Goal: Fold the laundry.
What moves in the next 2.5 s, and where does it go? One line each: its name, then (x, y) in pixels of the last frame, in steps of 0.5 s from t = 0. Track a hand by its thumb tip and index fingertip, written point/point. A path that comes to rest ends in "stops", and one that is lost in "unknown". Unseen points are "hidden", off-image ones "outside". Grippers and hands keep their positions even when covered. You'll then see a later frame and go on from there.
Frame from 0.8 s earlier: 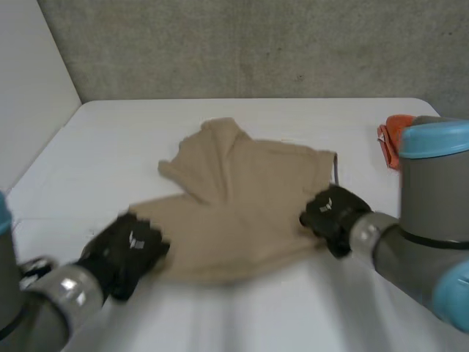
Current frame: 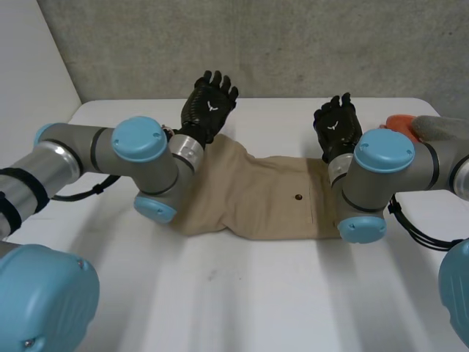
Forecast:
tan shorts: (258, 194) (258, 194) (270, 202) (266, 204) (262, 205) (259, 205)
left robot hand: (217, 131)/(235, 89) (199, 175)/(221, 109) (182, 159)/(201, 84) (195, 185)/(210, 115) (207, 210)/(218, 146) (215, 225)/(224, 164)
right robot hand: (326, 157)/(316, 117) (340, 235)/(331, 210) (341, 164)/(332, 147) (325, 184)/(310, 151) (309, 203)/(289, 156) (300, 215)/(276, 159)

